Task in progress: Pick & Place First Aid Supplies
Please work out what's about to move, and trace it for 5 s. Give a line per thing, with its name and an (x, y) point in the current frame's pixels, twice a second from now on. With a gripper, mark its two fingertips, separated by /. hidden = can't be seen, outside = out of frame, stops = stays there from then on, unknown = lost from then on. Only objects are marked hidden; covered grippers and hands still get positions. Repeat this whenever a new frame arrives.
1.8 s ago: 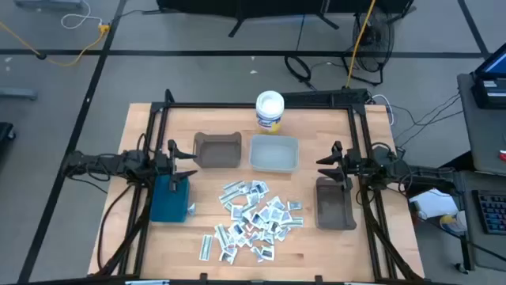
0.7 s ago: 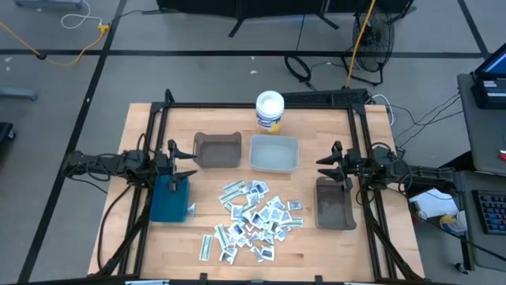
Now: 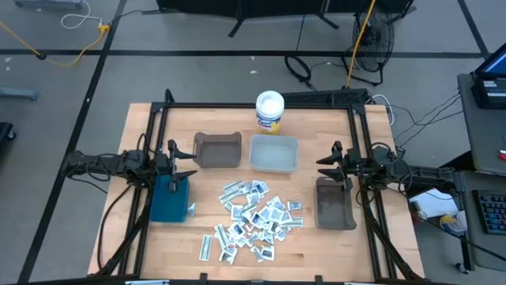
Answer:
robot's left gripper: (198, 157)/(199, 171) (198, 157)/(199, 171) (198, 157)/(199, 171) (198, 157)/(199, 171) (198, 157)/(199, 171) (195, 154)/(194, 166) (192, 142)/(194, 153) (189, 137)/(192, 147) (194, 150)/(194, 162) (198, 140)/(200, 156) (221, 150)/(223, 164)
robot's right gripper: (316, 172)/(314, 166) (316, 172)/(314, 166) (316, 172)/(314, 166) (316, 172)/(314, 166) (316, 172)/(314, 166) (319, 169)/(317, 162) (321, 167)/(319, 160) (318, 169)/(316, 161) (319, 173)/(316, 166) (322, 167)/(320, 158) (304, 160)/(304, 152)

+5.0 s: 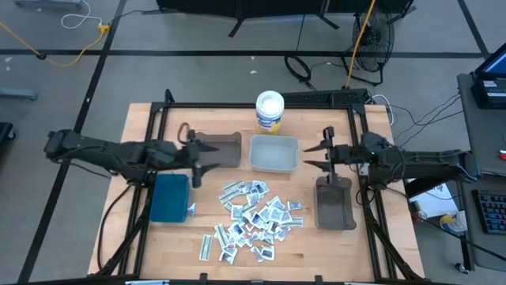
robot's left gripper: (221, 150)/(223, 164) (224, 167)/(225, 181) (228, 186)/(228, 199) (226, 190)/(229, 201) (225, 190)/(229, 202) (222, 191)/(226, 203) (221, 194)/(223, 201) (221, 193)/(224, 203) (220, 193)/(224, 206) (227, 192)/(232, 201) (224, 194)/(229, 202)
robot's right gripper: (304, 160)/(304, 152) (288, 169)/(287, 161) (279, 178)/(278, 170) (279, 180)/(278, 172) (279, 180)/(278, 172) (279, 181)/(278, 173) (280, 185)/(279, 177) stops

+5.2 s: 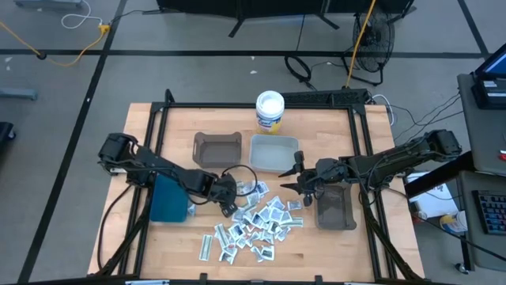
robot's left gripper: (226, 196)/(232, 203) (228, 192)/(233, 201) (225, 199)/(226, 209) (227, 200)/(226, 210) (226, 203)/(226, 208) (225, 202)/(225, 205) (221, 192)/(221, 195) (217, 151)/(218, 154) (216, 137)/(217, 140) (215, 134)/(218, 145) (213, 147)/(215, 158)

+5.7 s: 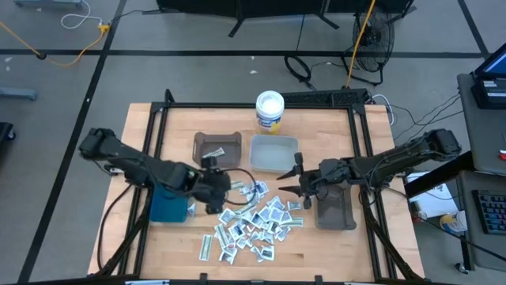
gray plastic container: (217, 150) (217, 150) (217, 150) (217, 150) (217, 153) (217, 156) (217, 157) (217, 157) (217, 147) (216, 140) (216, 139)
robot's left gripper: (228, 178)/(229, 187) (234, 176)/(235, 184) (235, 178)/(236, 186) (230, 178)/(232, 189) (229, 187)/(230, 194) (227, 185)/(228, 193) (224, 174)/(225, 182) (219, 159)/(221, 167) (215, 144)/(218, 152) (214, 136)/(217, 144) (222, 130)/(225, 138)
robot's right gripper: (278, 188)/(277, 180) (283, 193)/(281, 185) (285, 197)/(283, 189) stops

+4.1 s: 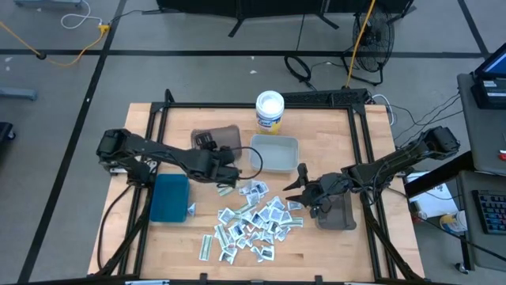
robot's left gripper: (215, 143)/(218, 151) (217, 134)/(220, 142) (223, 130)/(226, 137) (228, 135)/(230, 142) (229, 140)/(231, 147) (227, 136)/(229, 144) (223, 153)/(225, 162) (229, 181)/(232, 189) (230, 180)/(235, 186) (228, 180)/(233, 191) (226, 181)/(231, 191)

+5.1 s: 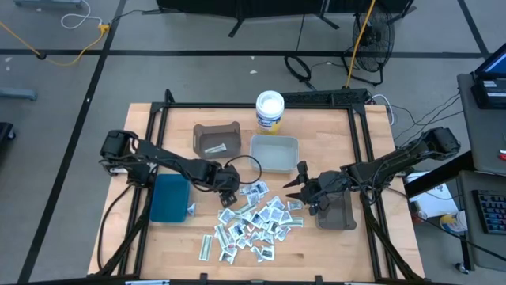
robot's left gripper: (225, 181)/(230, 191) (225, 184)/(230, 193) (226, 186)/(228, 191) (226, 185)/(228, 190) (222, 176)/(225, 181) (213, 143)/(216, 148) (209, 134)/(211, 139) (209, 135)/(212, 140) (209, 134)/(213, 143) (208, 135)/(212, 143) (207, 168)/(209, 174)

